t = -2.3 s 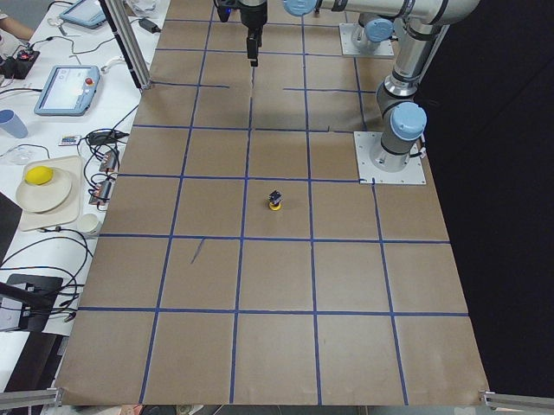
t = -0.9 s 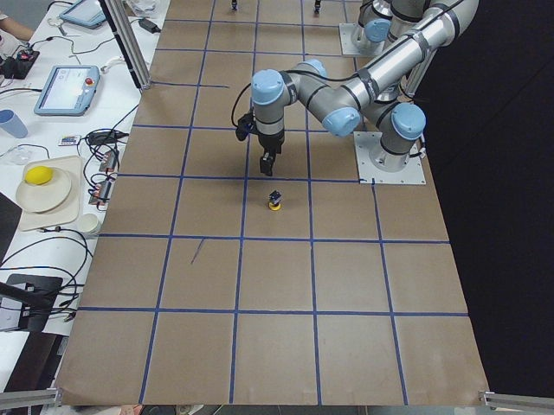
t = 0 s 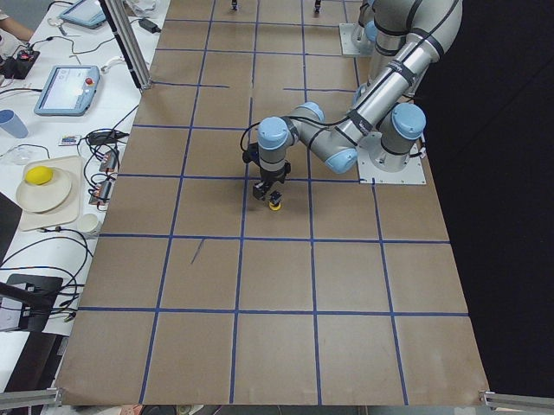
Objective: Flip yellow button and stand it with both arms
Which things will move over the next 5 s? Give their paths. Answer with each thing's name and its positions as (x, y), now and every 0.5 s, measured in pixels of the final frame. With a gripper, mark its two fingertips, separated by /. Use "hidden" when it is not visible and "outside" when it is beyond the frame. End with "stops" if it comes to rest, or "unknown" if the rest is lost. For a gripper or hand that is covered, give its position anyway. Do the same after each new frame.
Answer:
yellow push button with black body: (274, 201) (274, 201) (273, 191) (272, 175) (270, 159) (264, 108) (256, 41) hidden hidden hidden hidden
robot's left gripper: (264, 199)/(281, 183) (267, 203)/(283, 188) (271, 204)/(285, 191) (275, 203)/(283, 196) (274, 174)/(281, 167) (258, 109)/(265, 101) (263, 38)/(268, 27) outside outside outside outside

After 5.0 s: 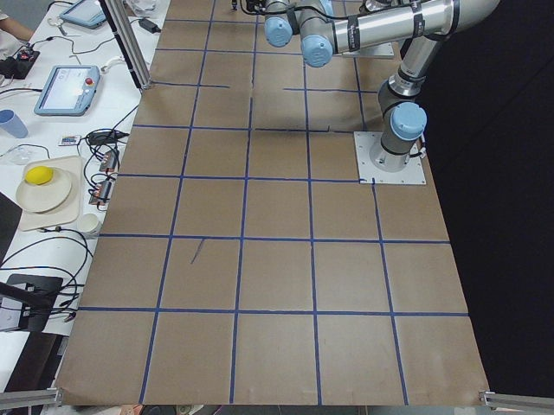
robot's left gripper: outside outside outside outside outside outside (272, 7)/outside (262, 43)/(267, 18) (260, 70)/(265, 52) (262, 76)/(265, 59) (263, 73)/(265, 55)

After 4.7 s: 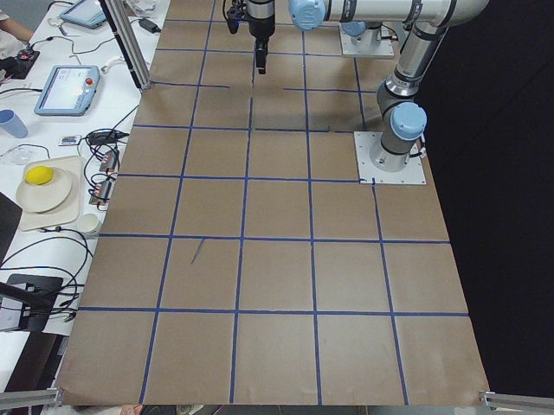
robot's left gripper: (263, 75)/(265, 56) (260, 75)/(262, 57) (257, 74)/(259, 57) (256, 74)/(259, 57) (256, 74)/(259, 57) (256, 74)/(258, 56) (254, 73)/(257, 55) stops
robot's right gripper: outside outside (278, 2)/(272, 1) (276, 3)/(270, 2) (277, 5)/(271, 4) (277, 7)/(271, 6) (280, 7)/(269, 7) outside outside outside outside

